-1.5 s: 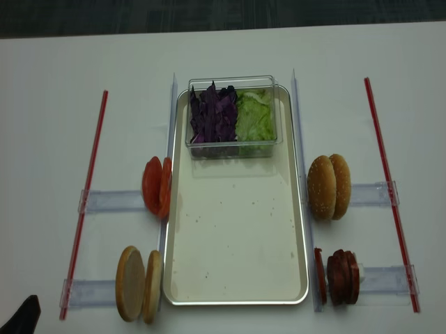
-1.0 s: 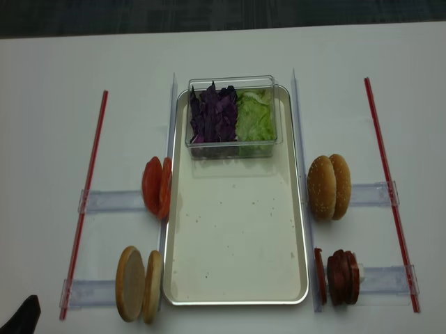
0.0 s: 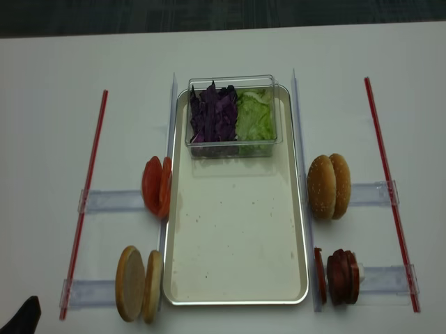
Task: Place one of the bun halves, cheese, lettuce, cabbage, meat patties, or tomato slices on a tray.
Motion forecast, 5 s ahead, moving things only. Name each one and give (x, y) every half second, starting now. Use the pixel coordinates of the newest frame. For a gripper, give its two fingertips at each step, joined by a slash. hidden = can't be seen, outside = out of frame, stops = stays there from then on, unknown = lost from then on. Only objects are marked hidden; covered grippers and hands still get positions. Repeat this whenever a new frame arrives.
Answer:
robot's left gripper: outside/(11, 293) outside/(26, 295) outside/(24, 276) outside/(32, 252) outside/(43, 252) (17, 257)/(61, 252) (70, 275)/(113, 276) (119, 270)/(160, 273) (131, 268)/(168, 269) (137, 272)/(170, 271) (144, 272)/(164, 271)

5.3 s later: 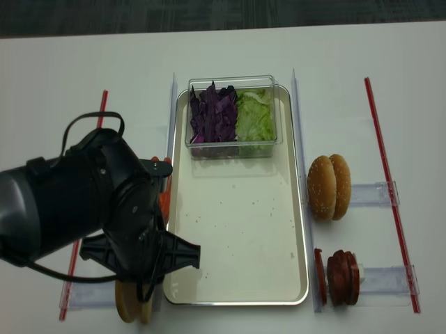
plain bun half: (148, 287) (147, 286) (147, 279) (146, 276) hidden hidden (228, 220) (245, 202) (252, 210) (253, 224) (248, 234)
robot's left gripper: (143, 272)/(157, 271) (142, 272)/(150, 271) (142, 263)/(150, 263) (141, 258)/(148, 258) (153, 252)/(160, 252) (196, 229)/(203, 228) (229, 202)/(235, 200) (248, 182)/(253, 180) (257, 187)/(259, 184) (256, 202)/(259, 199) (249, 218)/(252, 215)

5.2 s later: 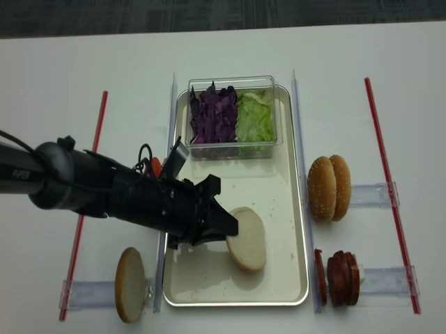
robot's left gripper: (248, 218)/(251, 215) (243, 216)/(246, 213) (241, 215)/(244, 212) (238, 217)/(247, 211) (232, 221)/(255, 204) (235, 223)/(258, 207) (233, 223)/(256, 208) (218, 208)/(245, 200) (179, 193)/(206, 187) (98, 195)/(127, 193) (57, 203)/(89, 203)

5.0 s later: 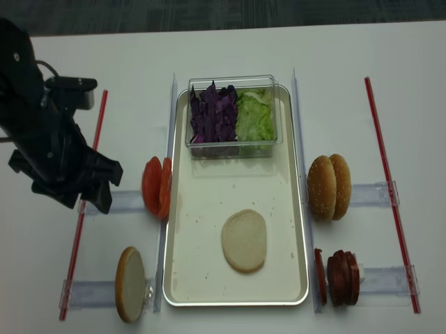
robot's left gripper: (58, 203)/(90, 203) (34, 203)/(67, 200) (29, 201)/(62, 198) (8, 208)/(44, 207) outside/(38, 243) outside/(34, 264) outside/(31, 266) outside/(20, 270) outside/(7, 276) outside/(19, 298) outside/(18, 298)

